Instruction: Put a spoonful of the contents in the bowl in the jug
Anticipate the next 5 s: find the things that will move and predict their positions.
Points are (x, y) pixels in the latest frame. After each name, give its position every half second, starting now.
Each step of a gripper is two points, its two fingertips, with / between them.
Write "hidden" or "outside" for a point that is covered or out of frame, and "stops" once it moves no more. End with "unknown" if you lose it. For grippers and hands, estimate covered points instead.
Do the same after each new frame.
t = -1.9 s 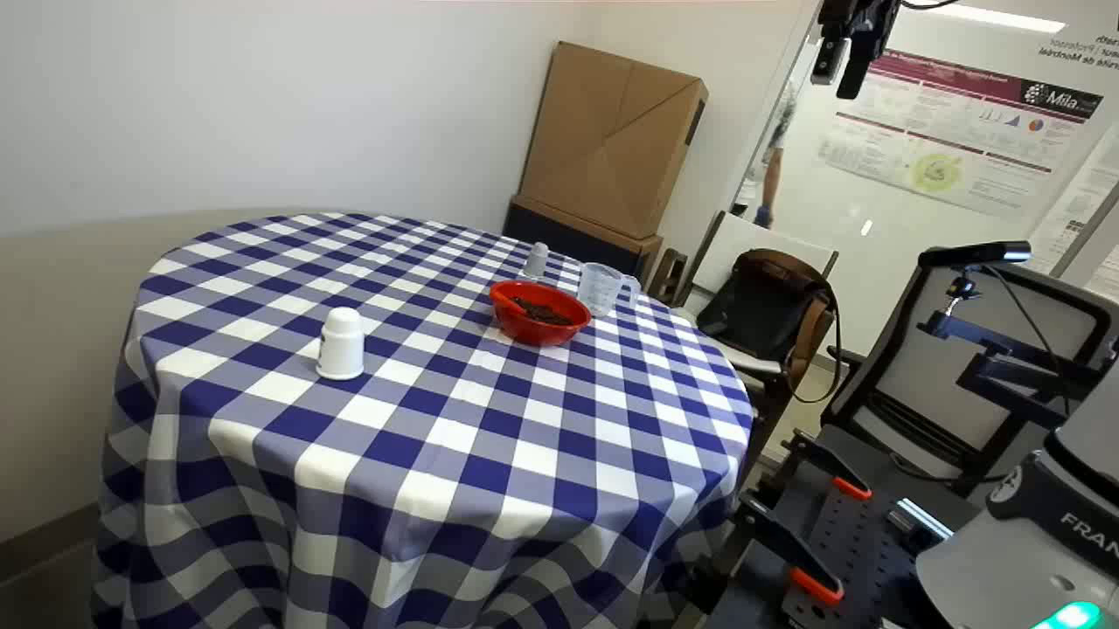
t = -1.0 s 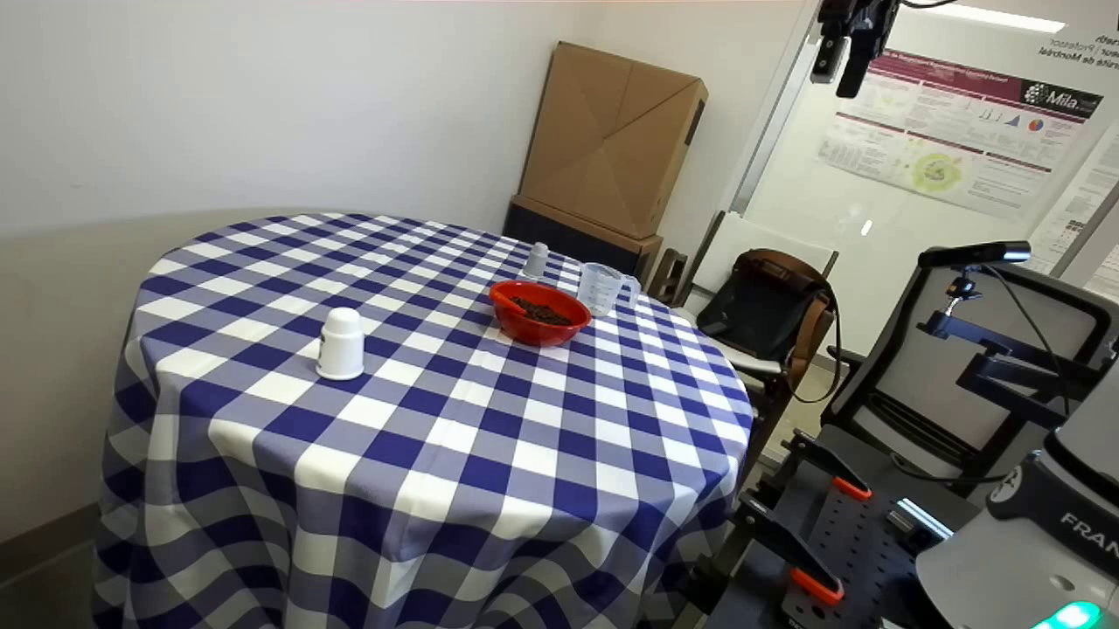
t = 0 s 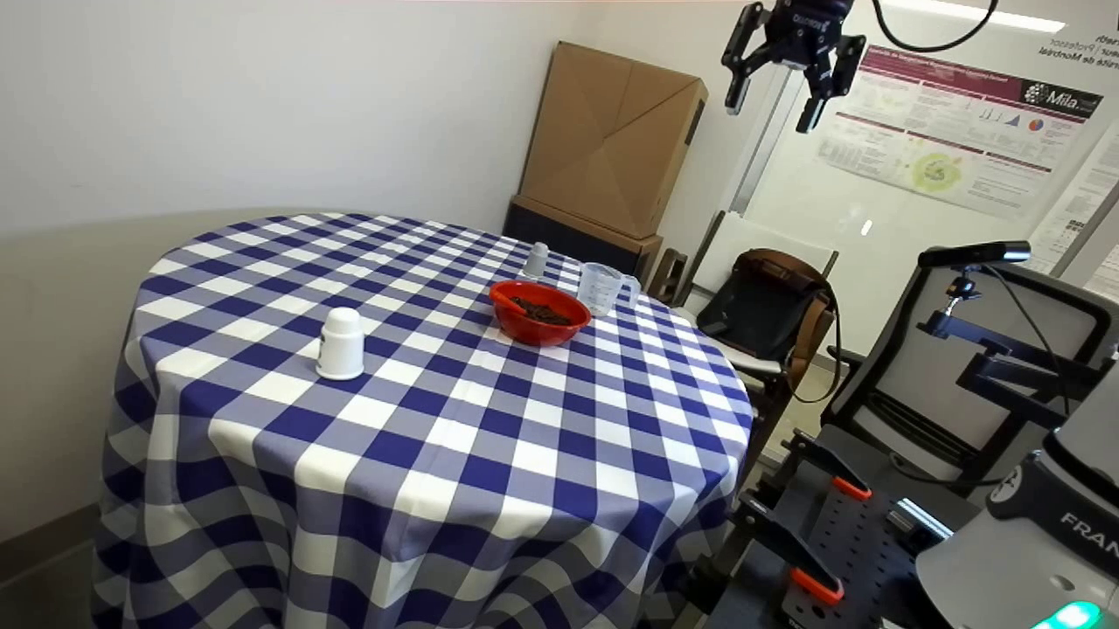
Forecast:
gripper: (799, 132)/(734, 116) (743, 159)/(676, 137) (687, 175)/(626, 148) (642, 200)/(585, 173) (603, 233)/(548, 209) (559, 253)/(505, 229) (535, 276)/(482, 255) (524, 297)/(470, 277) (513, 308)/(475, 294) (498, 310)/(488, 306) (496, 309)/(487, 306)

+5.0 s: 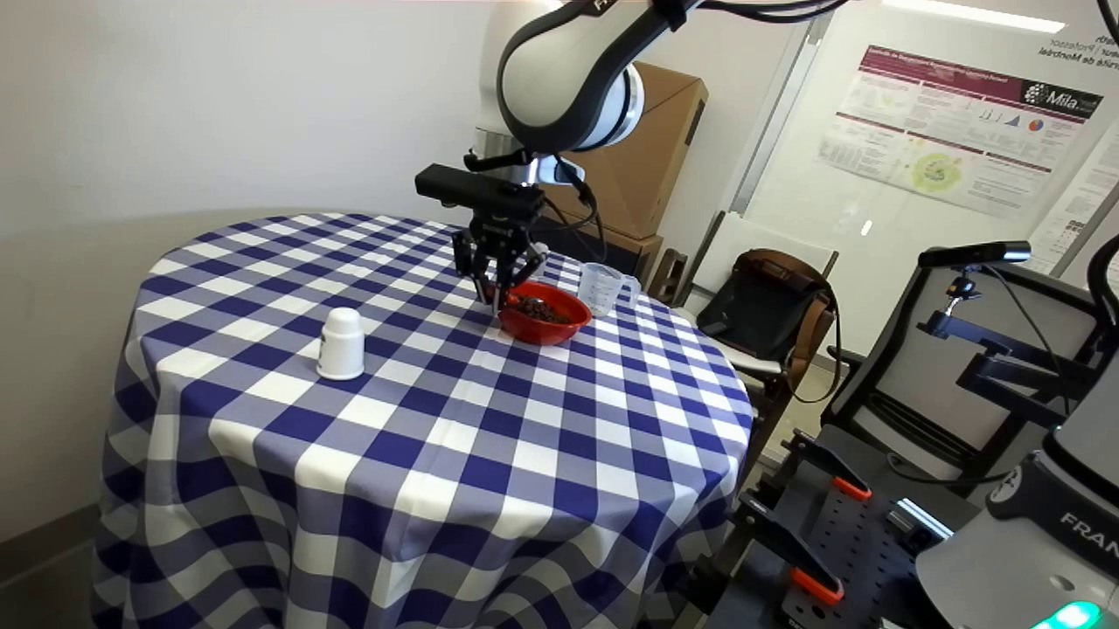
gripper: (496, 309)/(487, 306) (501, 315)/(492, 313) (517, 319)/(482, 311) (526, 311)/(471, 294) (516, 305)/(467, 285) (514, 314)/(465, 288) (510, 315)/(486, 301) (516, 304)/(486, 285) (539, 302)/(490, 270) (533, 306)/(506, 289) (526, 307)/(512, 299)

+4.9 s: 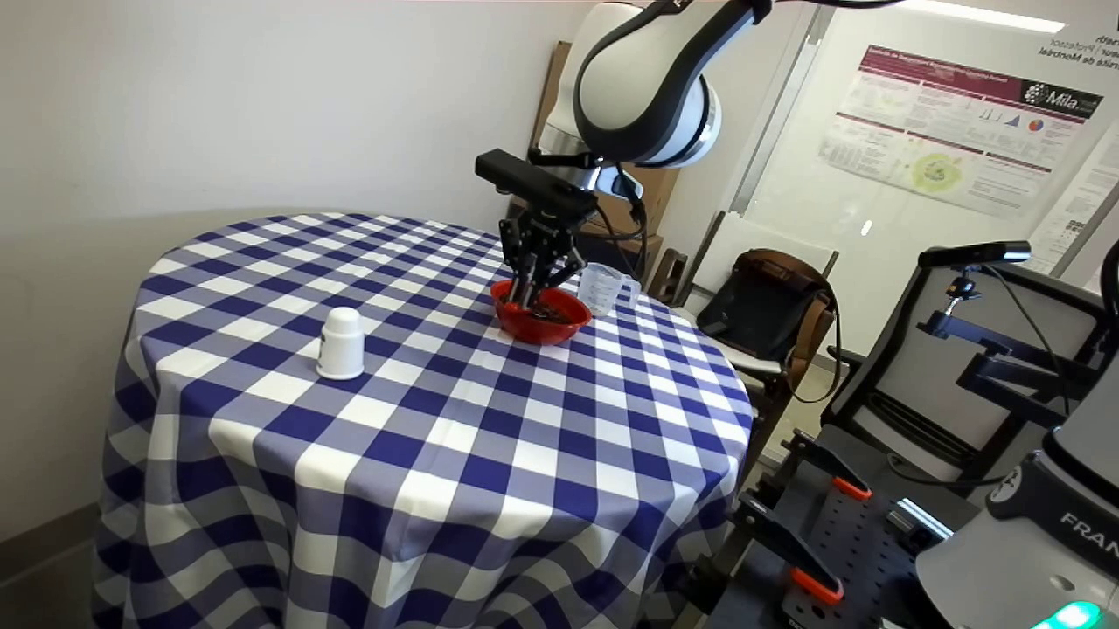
spoon with red handle: (523, 313) (523, 313) (526, 313) (526, 313) (526, 310) (523, 301) (532, 282) (552, 260) (574, 247) (587, 247) (601, 248)
gripper: (524, 306)/(514, 300) (539, 315)/(502, 293) (529, 317)/(510, 306) (523, 316)/(513, 310) (520, 313)/(510, 307) (518, 305)/(506, 299) (522, 291)/(510, 284) (541, 261)/(531, 254) (570, 253)/(560, 247) (592, 256)/(582, 251) (599, 249)/(590, 244)

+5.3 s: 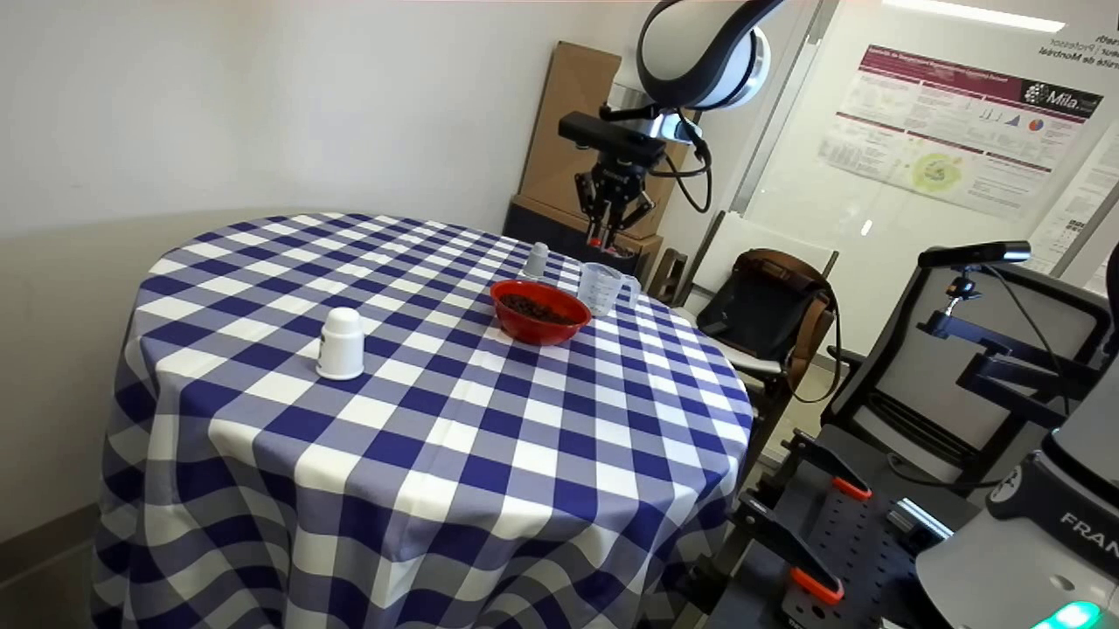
spoon with red handle: (608, 248) (603, 257) (593, 262) (590, 260) (595, 257) (592, 249) (573, 233) (539, 234) (526, 257) (523, 291) (520, 308)
gripper: (601, 248)/(592, 244) (596, 261)/(586, 257) (586, 266)/(576, 264) (585, 265)/(575, 264) (591, 264)/(581, 264) (594, 265)/(584, 265) (574, 220)/(563, 219) (546, 221)/(532, 220) (547, 277)/(533, 277) (544, 303)/(531, 303) (538, 313)/(517, 313)

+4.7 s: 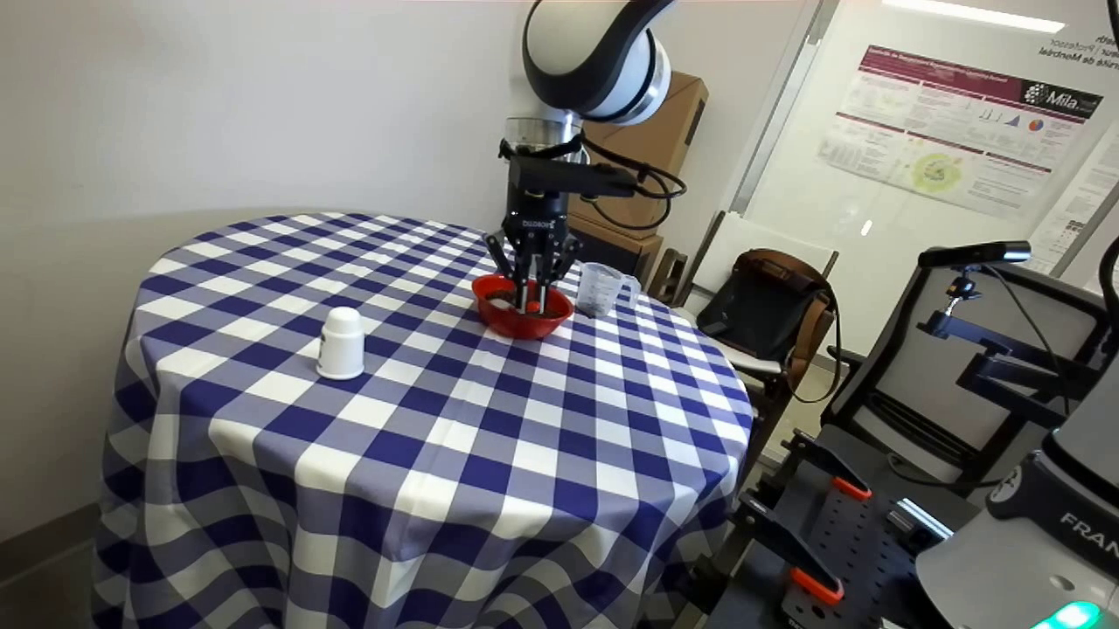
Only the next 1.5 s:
gripper: (536, 311)/(524, 311) (548, 313)/(512, 312) (585, 281)/(529, 278) (652, 209)/(609, 219)

